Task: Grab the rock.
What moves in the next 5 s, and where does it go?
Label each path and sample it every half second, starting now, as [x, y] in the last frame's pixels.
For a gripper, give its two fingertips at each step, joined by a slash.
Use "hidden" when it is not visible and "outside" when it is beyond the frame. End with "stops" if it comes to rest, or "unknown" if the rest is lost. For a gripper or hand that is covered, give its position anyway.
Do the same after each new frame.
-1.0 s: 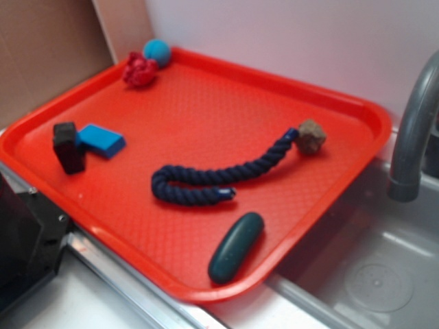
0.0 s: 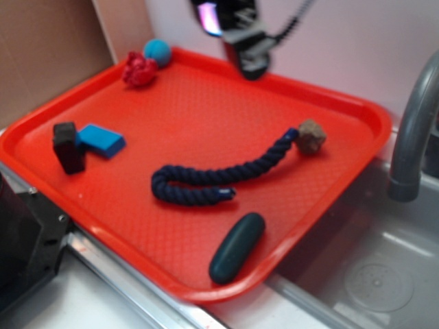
brown rock: [309, 137] [309, 137] [309, 137] [300, 140] [285, 146] [272, 151] [259, 156] [250, 158] [250, 149] [223, 106] [197, 63]
dark blue rope: [215, 177] [215, 177] [215, 177] [212, 177] [207, 177] [201, 179] [196, 181] [192, 182] stops
black robot gripper: [214, 35]/[252, 76] [247, 47]/[283, 88] [279, 86]/[319, 124] [290, 111]/[328, 148] [287, 128]/[321, 163] [277, 132]/[297, 170] [264, 126]/[260, 172] [257, 126]/[235, 176] [270, 152]/[252, 191] [240, 106]/[239, 144] [211, 60]/[225, 96]

